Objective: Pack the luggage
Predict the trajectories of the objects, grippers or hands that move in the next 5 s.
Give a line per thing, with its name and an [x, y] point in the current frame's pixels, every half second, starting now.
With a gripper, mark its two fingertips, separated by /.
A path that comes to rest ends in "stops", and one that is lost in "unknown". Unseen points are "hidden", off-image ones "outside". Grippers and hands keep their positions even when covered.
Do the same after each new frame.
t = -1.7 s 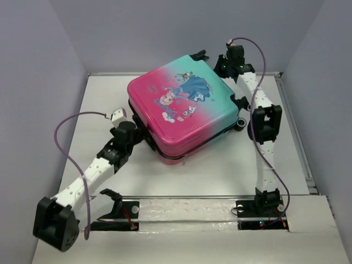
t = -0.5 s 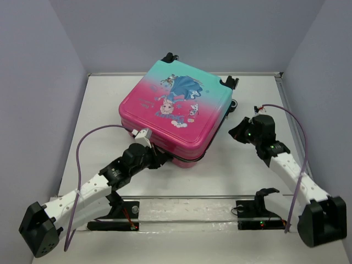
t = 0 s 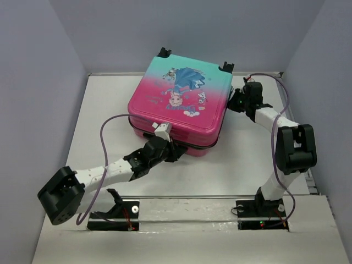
robot's left gripper: [183, 151]/[183, 151] [173, 152]/[177, 152] [167, 155]/[174, 153] [168, 152]/[175, 150] [171, 148]/[178, 146] [170, 146]/[178, 143] [171, 145]/[178, 142] [169, 145]/[177, 140] [163, 142]/[169, 138] [157, 141]/[164, 137] [159, 142]/[166, 138]
robot's right gripper: [225, 104]/[225, 104] [226, 130]/[228, 131] [220, 141]/[224, 140] [216, 138]/[220, 135] [214, 136]/[214, 136] [219, 138]/[219, 138] [220, 145]/[220, 145] [219, 137]/[223, 136] [209, 136]/[212, 134] [208, 143]/[212, 141] [205, 136]/[211, 133]

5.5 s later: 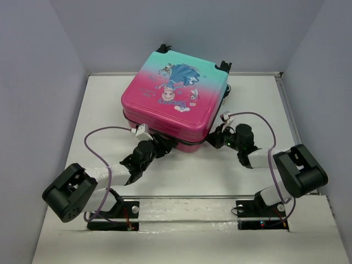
pink and teal suitcase: [175, 100] [177, 100] [177, 98] [177, 98] [179, 96] [186, 100] [193, 106] [193, 106] [193, 106] [184, 104] [181, 104]
robot's left gripper: [165, 144]/[172, 141] [175, 144]/[183, 143] [178, 142]/[188, 140] [120, 111]/[129, 101] [118, 107]/[125, 96] [137, 124]/[146, 114] [136, 133]/[146, 125] [117, 124]/[125, 113] [136, 127]/[145, 117] [137, 141]/[146, 133] [145, 129]/[160, 124]
robot's right gripper: [203, 136]/[204, 136] [204, 147]/[204, 146] [186, 149]/[187, 148] [189, 152]/[190, 152] [187, 151]/[188, 150] [158, 144]/[160, 143] [147, 167]/[158, 154] [234, 95]/[234, 95] [247, 107]/[247, 107] [222, 92]/[222, 92] [215, 68]/[222, 69]

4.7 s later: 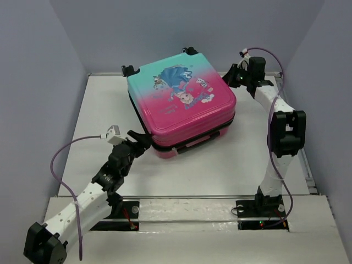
pink and teal suitcase: [180, 103] [181, 104] [181, 104] [181, 104] [181, 104] [182, 104] [182, 104] [188, 102] [192, 104] stops
robot's left gripper: [141, 141]/[151, 134] [147, 88]/[162, 83] [119, 76]/[132, 65] [119, 114]/[123, 112] [157, 157]/[157, 157] [161, 151]/[161, 151] [163, 151]/[163, 151] [172, 149]/[172, 149] [139, 122]/[150, 115] [127, 91]/[135, 79] [134, 89]/[140, 77]
robot's right gripper: [217, 81]/[217, 81] [207, 72]/[219, 72] [213, 95]/[226, 91] [200, 159]/[201, 158] [182, 163]/[191, 157] [179, 156]/[187, 150] [180, 153]/[181, 153] [180, 159]/[181, 158] [188, 160]/[189, 160] [184, 163]/[185, 162] [183, 164]/[183, 163]

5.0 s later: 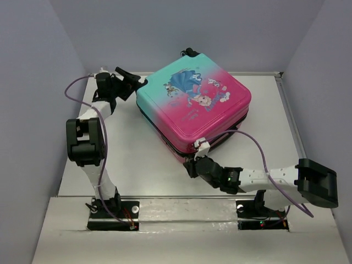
pink and teal suitcase: [192, 106] [188, 105] [171, 102] [177, 103] [189, 100] [200, 101] [212, 101] [211, 113] [212, 115] [212, 115] [202, 110]
robot's left gripper: [134, 89]/[140, 77] [137, 86]/[140, 76] [118, 112]/[122, 102] [122, 125]/[129, 115] [154, 124]/[164, 119] [183, 123]/[192, 121] [177, 107]/[193, 106] [132, 81]/[145, 82] [145, 90]/[157, 96] [153, 94]/[161, 98] [144, 97]/[152, 99]
robot's right gripper: [183, 164]/[183, 163] [184, 162]/[185, 161] [208, 143]/[209, 143] [185, 149]/[186, 148] [174, 154]/[175, 153] [189, 153]/[191, 152] [189, 151]/[190, 151] [198, 170]/[199, 170] [203, 172]/[204, 171] [204, 170]/[205, 170] [208, 155]/[209, 154]

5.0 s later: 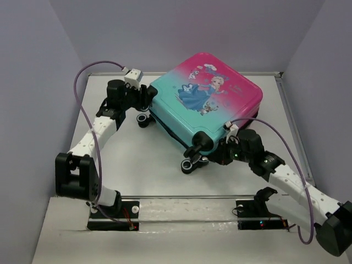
pink and teal suitcase: [202, 110] [187, 103] [186, 104] [185, 103] [185, 103] [185, 103] [185, 104] [185, 104] [186, 101] [191, 100] [191, 101]
robot's left gripper: [143, 97]/[152, 99] [140, 117]/[148, 117] [126, 89]/[146, 89] [194, 139]/[209, 148] [204, 137]/[219, 146] [214, 134]/[217, 135] [204, 121]/[215, 126] [195, 146]/[209, 153] [219, 149]/[222, 150] [228, 125]/[231, 125] [214, 96]/[229, 99]
robot's right gripper: [208, 155]/[209, 154] [209, 145]/[209, 145] [205, 148]/[207, 148] [212, 150]/[223, 149] [212, 146]/[218, 145] [212, 146]/[213, 146] [214, 151]/[214, 151] [213, 150]/[213, 150] [216, 147]/[217, 147] [206, 144]/[206, 144] [189, 146]/[190, 145]

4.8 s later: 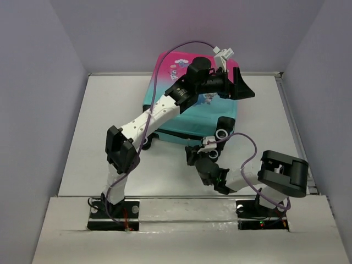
pink and teal suitcase: [191, 101] [192, 101] [194, 101] [207, 97] [209, 110] [206, 111] [205, 111] [206, 109] stops
robot's left gripper: [241, 91]/[253, 93] [140, 113]/[158, 112] [146, 129]/[161, 129] [165, 119]/[175, 118] [161, 114]/[171, 113] [155, 122]/[164, 120] [154, 122]/[161, 121] [173, 137]/[182, 137] [158, 128]/[175, 131] [155, 157]/[160, 157] [163, 147]/[170, 147]
robot's right gripper: [185, 147]/[186, 147] [194, 145]/[195, 145] [197, 145]/[198, 145] [199, 142]/[200, 142] [154, 133]/[154, 133] [162, 162]/[173, 153] [263, 99]/[263, 99] [251, 100]/[251, 101] [245, 82]/[257, 86] [188, 133]/[201, 127] [168, 142]/[185, 135]

